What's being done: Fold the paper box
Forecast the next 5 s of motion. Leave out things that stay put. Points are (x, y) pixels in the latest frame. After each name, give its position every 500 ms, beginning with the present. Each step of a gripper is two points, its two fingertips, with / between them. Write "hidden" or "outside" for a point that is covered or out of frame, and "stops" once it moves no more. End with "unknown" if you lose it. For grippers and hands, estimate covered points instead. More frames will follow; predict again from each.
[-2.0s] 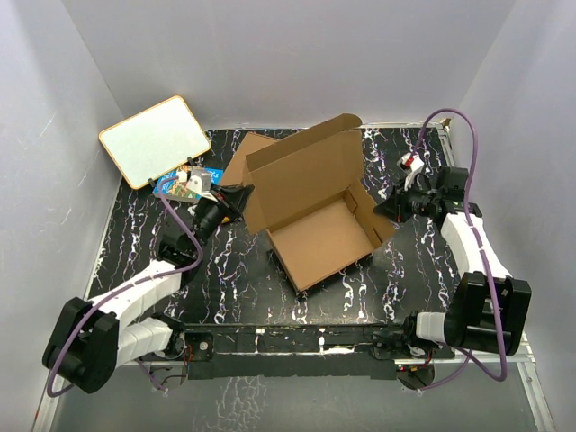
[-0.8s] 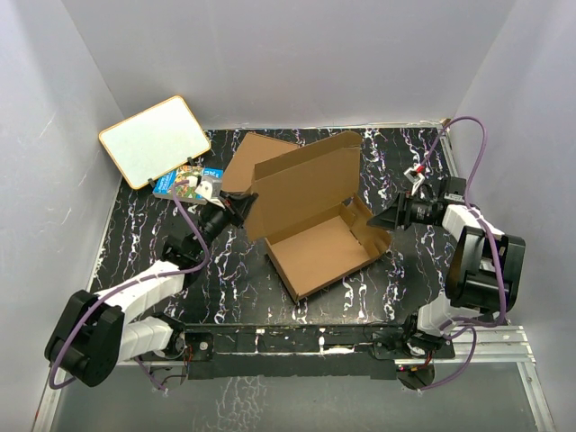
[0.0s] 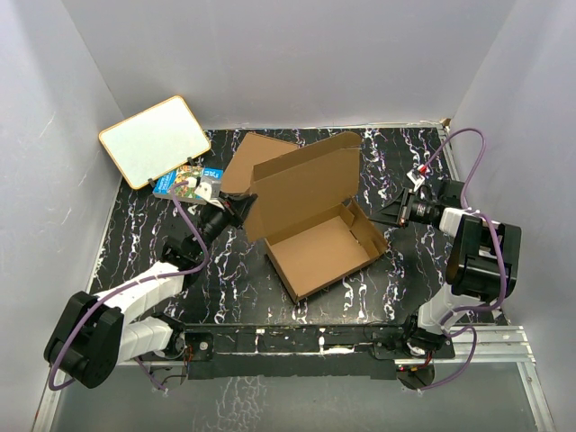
robot's right gripper: (369, 216)/(370, 216) (368, 220)/(369, 221) (371, 222)/(371, 223) (371, 226)/(376, 229) (374, 221)/(379, 224) (389, 218)/(393, 221) (398, 224)/(401, 225) (380, 234)/(384, 235) (373, 232)/(378, 233) (372, 231)/(377, 233) (387, 230)/(389, 230)

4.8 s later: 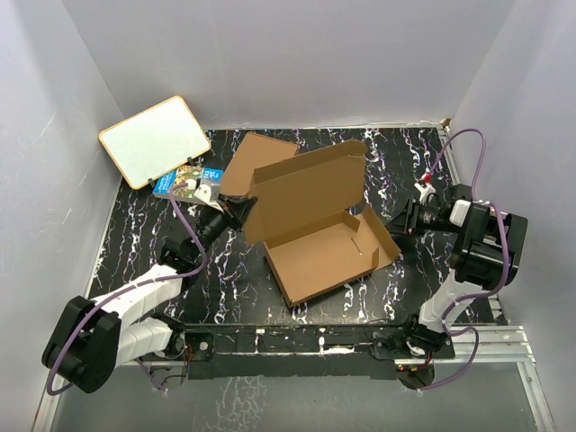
brown cardboard box with hinged lid: (317, 220) (318, 220) (318, 220) (319, 216) (324, 201) (326, 203) (327, 207) stops
robot's left gripper: (256, 196)/(257, 197) (256, 196)/(257, 197) (256, 196)/(257, 197) (256, 196)/(257, 197) (262, 187)/(264, 188) (267, 187)/(268, 188) stops
robot's right gripper: (382, 228)/(386, 229) (385, 231)/(391, 233) (384, 225)/(397, 222) (387, 230)/(388, 229) (380, 200)/(381, 199) (365, 213)/(367, 212) (366, 225)/(372, 222) (394, 195)/(400, 193) (407, 210)/(414, 211) (401, 219)/(411, 218) (402, 223)/(403, 223)

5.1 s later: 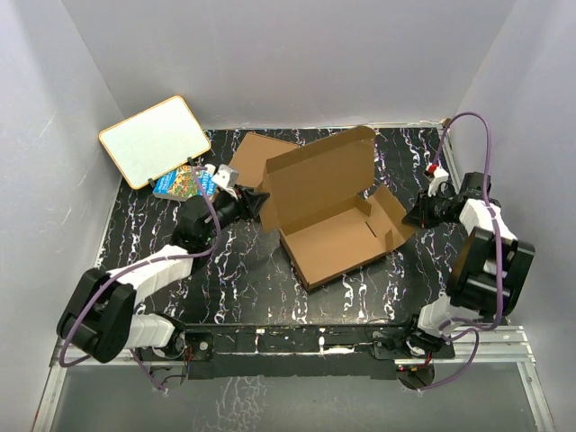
brown cardboard box with hinged lid: (331, 206) (324, 201) (317, 200) (310, 199) stops
robot's left gripper: (264, 189)/(269, 192) (244, 181)/(259, 182) (296, 202)/(312, 195) (318, 190)/(333, 176) (332, 197)/(344, 183) (339, 189)/(348, 178) (346, 187)/(347, 186) (346, 190)/(347, 189) (345, 194)/(346, 193) (344, 195)/(345, 194) (336, 203)/(341, 198)
robot's right gripper: (403, 220)/(404, 219) (396, 211)/(397, 210) (377, 211)/(378, 210) (373, 212)/(374, 211) (372, 213)/(373, 212) (370, 213)/(371, 212) (369, 215)/(371, 213) (362, 222)/(379, 206) (367, 208)/(383, 203) (363, 217)/(376, 214) (363, 219)/(375, 216)

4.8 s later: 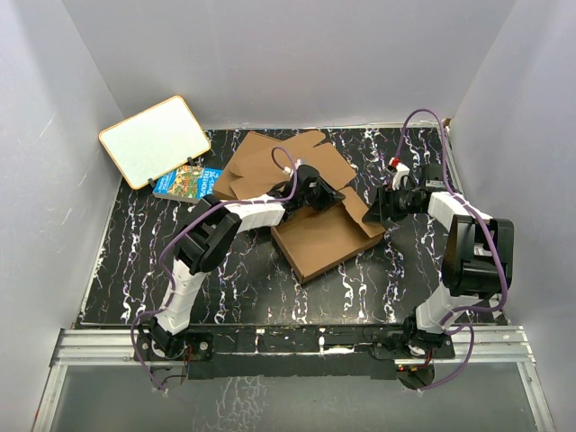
brown cardboard box with hinged lid: (307, 199) (307, 199) (307, 198) (306, 197) (307, 199) (308, 199) (314, 197) (320, 195) (320, 195) (321, 195) (324, 195)
robot's left gripper: (341, 199)/(344, 196) (334, 198)/(340, 192) (313, 194)/(323, 191) (251, 226)/(276, 223) (240, 216)/(258, 202) (251, 207)/(258, 200) (264, 197)/(265, 196) (275, 194)/(276, 194) (274, 196)/(276, 196) stops

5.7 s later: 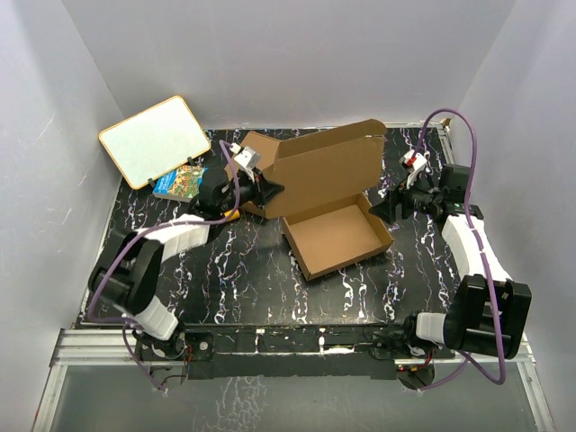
small yellow cylinder: (229, 215) (229, 215) (229, 215) (229, 215) (229, 215) (229, 215) (237, 210) (276, 211) (315, 223) (322, 239) (324, 243)
robot's left gripper: (283, 186)/(284, 187) (264, 168)/(281, 172) (228, 202)/(247, 198) (213, 219)/(234, 220) (219, 210)/(237, 219) (224, 217)/(234, 221) (228, 227)/(236, 228) (277, 220)/(282, 222) (314, 233)/(322, 235) (312, 230)/(331, 238) (305, 215)/(331, 228)

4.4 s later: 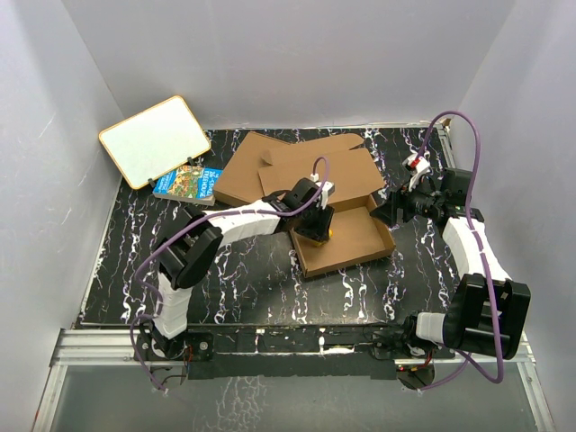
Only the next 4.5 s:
brown cardboard box with hinged lid: (328, 201) (324, 201) (324, 201) (324, 201) (324, 201) (324, 202) (322, 205) (321, 207) stops
small yellow cylinder: (323, 237) (324, 242) (326, 245) (326, 245) (325, 244) (323, 246) (317, 253) (312, 259) (309, 264) (308, 267)
robot's left gripper: (315, 234)/(327, 238) (306, 220)/(332, 231) (247, 185)/(271, 184) (245, 180)/(257, 170) (251, 175)/(260, 167) (260, 175)/(265, 171) stops
robot's right gripper: (371, 211)/(385, 201) (371, 211)/(385, 201) (371, 211)/(385, 201) (372, 211)/(386, 201) (372, 211)/(386, 201) (372, 211)/(386, 201) (372, 211)/(386, 201) (372, 195)/(391, 180) (380, 184)/(396, 177) (378, 184)/(383, 180)

